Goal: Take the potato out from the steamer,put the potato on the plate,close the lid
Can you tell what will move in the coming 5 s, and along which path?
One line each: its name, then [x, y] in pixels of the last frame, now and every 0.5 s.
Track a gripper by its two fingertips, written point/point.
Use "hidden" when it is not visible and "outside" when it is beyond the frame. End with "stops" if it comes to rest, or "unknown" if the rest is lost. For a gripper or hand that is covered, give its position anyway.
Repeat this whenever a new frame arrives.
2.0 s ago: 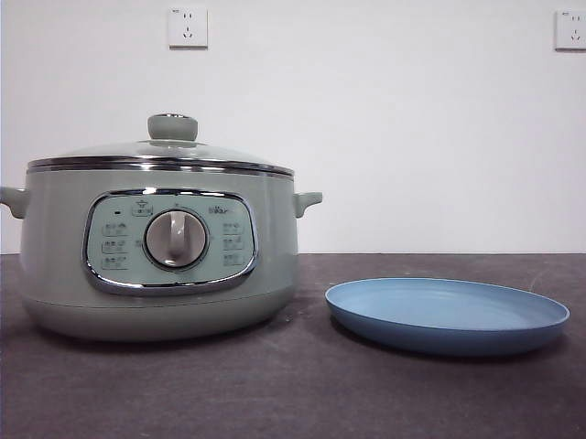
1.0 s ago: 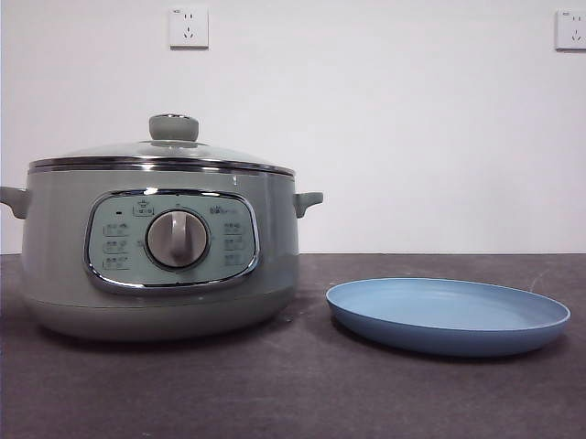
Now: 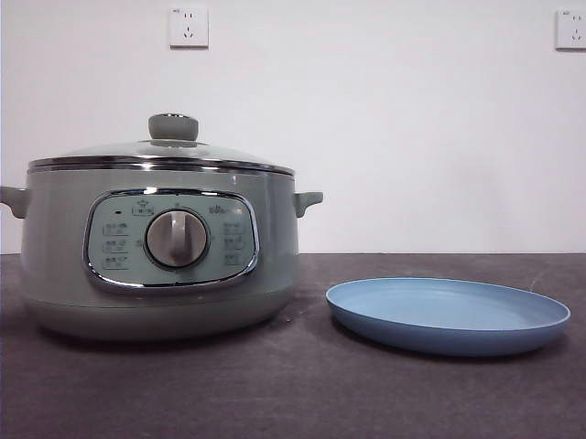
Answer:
glass steamer lid: [162, 152] [162, 152] [162, 152] [162, 152] [159, 136] hidden hidden hidden hidden hidden hidden
left gripper: outside [136, 84]/[195, 63] [142, 141]/[201, 126] [152, 137]/[195, 131] [151, 112]/[190, 113] outside outside outside outside outside outside
right gripper: outside outside outside outside outside outside outside [142, 141]/[211, 166] [142, 195]/[212, 211] [165, 229]/[206, 229] outside

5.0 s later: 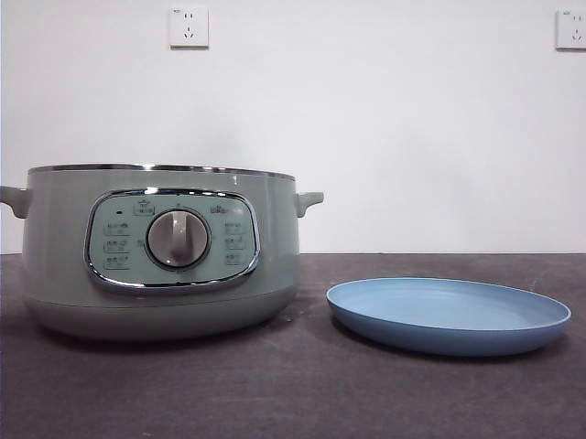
glass steamer lid: hidden hidden hidden hidden hidden hidden [166, 36] [172, 141] [161, 152] stops
orange-brown potato: hidden hidden [443, 181] [458, 294] stops
left gripper: outside outside outside outside outside outside outside [167, 117]/[204, 116] [151, 123]/[192, 115] [140, 71]/[192, 47] outside
right gripper: outside outside [417, 184]/[473, 175] [424, 282]/[487, 280] [409, 222]/[492, 233] [421, 74]/[500, 98] [449, 0]/[520, 30] [451, 0]/[521, 27] [451, 0]/[522, 20] [447, 0]/[518, 17] outside

